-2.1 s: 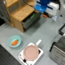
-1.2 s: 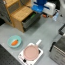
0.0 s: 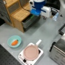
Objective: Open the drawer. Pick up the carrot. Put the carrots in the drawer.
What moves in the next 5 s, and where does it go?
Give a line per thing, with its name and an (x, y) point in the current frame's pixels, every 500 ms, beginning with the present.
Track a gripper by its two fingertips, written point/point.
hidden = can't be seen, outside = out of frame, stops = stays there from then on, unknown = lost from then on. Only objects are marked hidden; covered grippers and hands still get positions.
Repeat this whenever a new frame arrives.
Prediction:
gripper: (37, 16)/(44, 19) (40, 13)/(47, 16) (38, 14)/(45, 17) (36, 14)/(43, 17) (35, 15)/(42, 18) (34, 15)/(41, 18) (34, 15)/(41, 18) (34, 15)/(41, 18) (34, 15)/(40, 18) (34, 16)/(40, 19) (33, 17)/(40, 20)

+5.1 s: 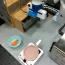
gray fabric drawer: (30, 17) (30, 18) (31, 18) (31, 18) (33, 19) (35, 20) (35, 20) stops
green toy vegetable: (33, 16) (33, 16) (33, 17) (34, 17) (36, 18) (38, 19) (39, 20) (39, 20) stops
gripper: (33, 18)/(40, 21) (33, 18)/(40, 21) (34, 19)/(41, 22) (35, 19)/(41, 22) (37, 20)/(44, 23) (39, 21)/(46, 25) (40, 21)/(47, 25) (40, 23)/(47, 27) (40, 23)/(47, 27) (37, 21)/(44, 25) (35, 20)/(42, 25)

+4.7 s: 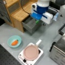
gripper: (37, 20)/(43, 25) (33, 21)/(40, 25) (27, 22)/(33, 27) (23, 23)/(29, 28) (18, 28)/(24, 33) (16, 29)/(22, 34) (15, 30)/(21, 35) (15, 32)/(21, 37) (14, 33)/(20, 38) (12, 34)/(18, 39) (10, 36)/(16, 41)

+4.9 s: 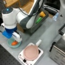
gripper: (10, 36)/(16, 41) (11, 37)/(17, 42) (11, 38)/(17, 43) (12, 39)/(18, 43) (12, 39)/(18, 44) (12, 40)/(18, 44) (12, 40)/(18, 44) (14, 41)/(18, 45) (15, 42)/(18, 44) (15, 42)/(18, 44) (15, 41)/(18, 43)

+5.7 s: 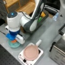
orange toy carrot: (15, 41) (16, 39) (17, 38) (18, 36) (19, 34) (20, 32) (23, 29) (26, 27) (27, 26) (26, 23) (25, 23)
gripper: (15, 39)/(17, 41) (16, 38)/(18, 40) (17, 37)/(19, 39) (18, 35)/(21, 37) (19, 34)/(22, 36) (20, 31)/(23, 33) (23, 28)/(26, 30) (27, 26)/(30, 27) (26, 24)/(29, 26) (24, 20)/(28, 22) (24, 21)/(28, 22)

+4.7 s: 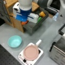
orange toy carrot: (25, 22) (25, 23) (26, 23) (26, 23) (28, 24) (28, 24) (29, 25) (28, 24) (29, 24) (30, 23) (31, 22)
gripper: (24, 20)/(28, 22) (24, 21)/(28, 22) (24, 21)/(28, 21) (24, 22)/(28, 22) (25, 22)/(29, 22) (26, 24)/(30, 22) (26, 24)/(29, 23) (25, 24)/(28, 22) (26, 24)/(28, 22) (27, 23)/(30, 21) (29, 22)/(31, 20)

